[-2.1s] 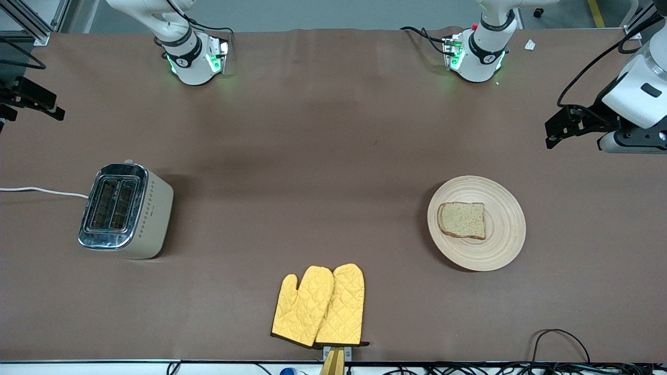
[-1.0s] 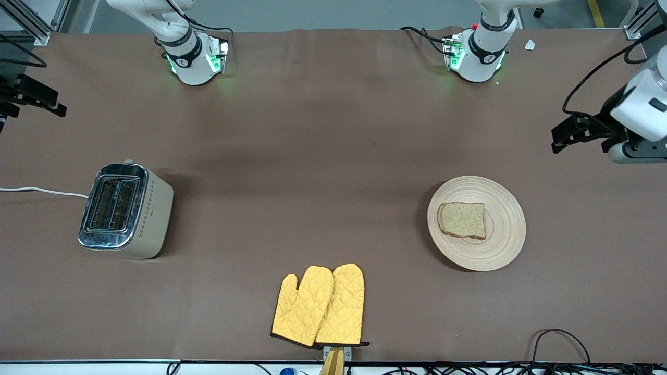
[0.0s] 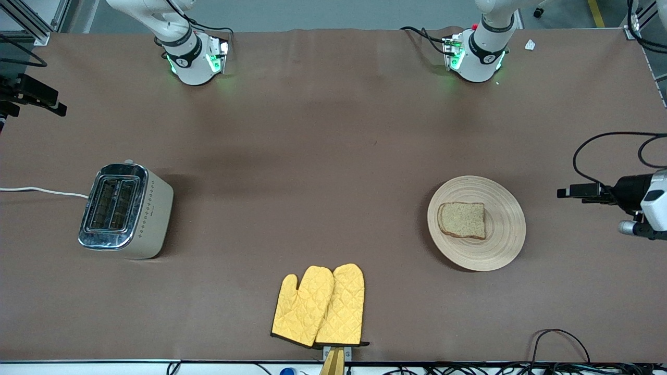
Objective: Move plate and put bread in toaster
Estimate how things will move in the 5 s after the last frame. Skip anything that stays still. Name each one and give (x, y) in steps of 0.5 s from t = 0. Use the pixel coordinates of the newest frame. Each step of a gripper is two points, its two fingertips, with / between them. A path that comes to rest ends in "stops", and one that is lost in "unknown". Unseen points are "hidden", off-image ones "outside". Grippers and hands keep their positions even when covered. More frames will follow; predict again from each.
round wooden plate: (476, 223) (476, 223) (476, 223) (475, 222) (475, 222) (445, 222) (391, 225) (334, 223) (277, 216) (260, 211) (257, 211)
slice of bread: (462, 220) (462, 220) (462, 220) (460, 219) (459, 217) (430, 217) (376, 219) (321, 218) (265, 212) (249, 208) (247, 207)
robot's left gripper: (559, 194)/(581, 199) (532, 211)/(547, 216) (514, 213)/(525, 218) (509, 213)/(516, 218) (514, 215)/(515, 217) (495, 218)/(496, 219) (454, 220)/(455, 220) (365, 217)/(367, 217) (315, 205)/(316, 206) (293, 198)/(295, 198) (293, 207)/(304, 209)
robot's right gripper: (21, 113)/(64, 112) (21, 113)/(65, 112) (21, 113)/(65, 112) (20, 112)/(64, 112) (21, 113)/(65, 112) (21, 113)/(65, 112) (34, 118)/(75, 118) (76, 148)/(113, 147) (117, 168)/(151, 168) (143, 179)/(175, 180) (164, 192)/(195, 193)

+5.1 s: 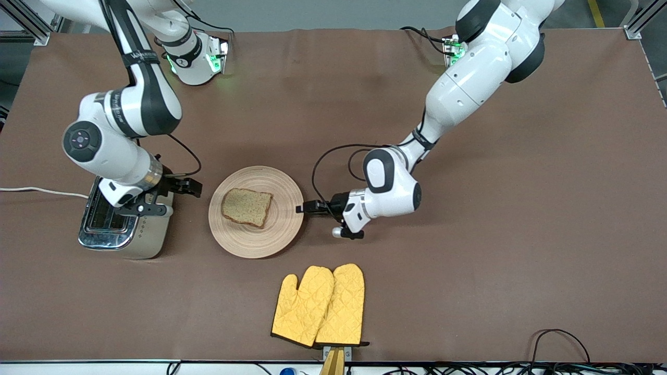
slice of bread: (247, 207) (247, 207) (247, 207) (247, 207) (247, 207) (247, 207) (247, 207) (247, 207) (247, 207) (245, 206) (225, 194)
robot's left gripper: (296, 210)/(309, 212) (345, 220)/(366, 222) (429, 224)/(454, 230) (493, 204)/(527, 212) (536, 174)/(577, 180) (552, 145)/(598, 151) (543, 139)/(590, 146) (554, 141)/(601, 146) (555, 145)/(600, 150) stops
robot's right gripper: (168, 194)/(198, 194) (198, 202)/(225, 204) (208, 201)/(232, 205) (217, 201)/(236, 204) (218, 201)/(234, 204) (219, 202)/(233, 204) (221, 203)/(231, 205) (223, 203)/(230, 205) (226, 204)/(227, 204) (225, 201)/(226, 201) (212, 185)/(213, 185)

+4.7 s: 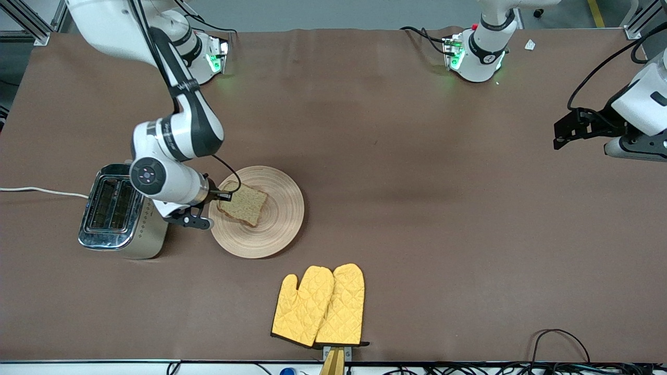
slice of bread: (242, 204) (211, 186) (168, 182) hidden (101, 178) (102, 182) (102, 187) (103, 195) (104, 199) (104, 201) hidden
robot's right gripper: (221, 196)/(222, 196) (195, 176)/(196, 176) (138, 166)/(139, 167) (96, 170)/(97, 171) (85, 178)/(86, 179) (86, 183)/(88, 183) (89, 188)/(90, 188) (87, 200)/(88, 200) (88, 207)/(89, 208) (86, 207)/(87, 207) (93, 203)/(94, 204)

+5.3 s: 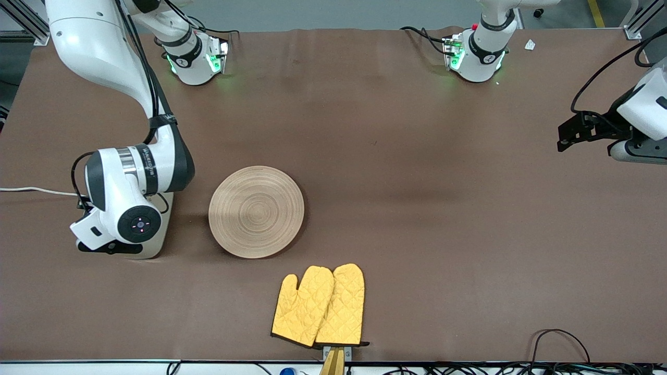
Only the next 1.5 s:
robot's right gripper: (99, 201)/(111, 203) (107, 197)/(145, 202) (91, 161)/(133, 170) (35, 103)/(77, 114)

